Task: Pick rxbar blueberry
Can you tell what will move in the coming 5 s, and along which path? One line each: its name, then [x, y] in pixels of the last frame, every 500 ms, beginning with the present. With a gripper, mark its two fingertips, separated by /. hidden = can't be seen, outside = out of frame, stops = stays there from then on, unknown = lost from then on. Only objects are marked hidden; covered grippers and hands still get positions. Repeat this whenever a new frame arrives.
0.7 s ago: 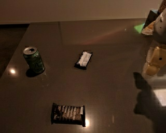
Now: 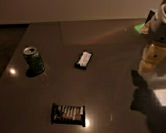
dark blue and white snack bar: [84, 60] [84, 60] [84, 60] [84, 60] [84, 60] [84, 60] [84, 60] [84, 60] [83, 60] [82, 57] [82, 52]
robot gripper: [140, 31]/[141, 74] [127, 30]/[133, 67] [115, 29]/[125, 61] [102, 30]/[117, 57] [88, 36]/[106, 58] [82, 39]/[101, 61] [77, 44]/[97, 63] [75, 49]/[92, 65] [78, 56]/[86, 64] [77, 55]/[84, 62] [77, 49]/[83, 56]

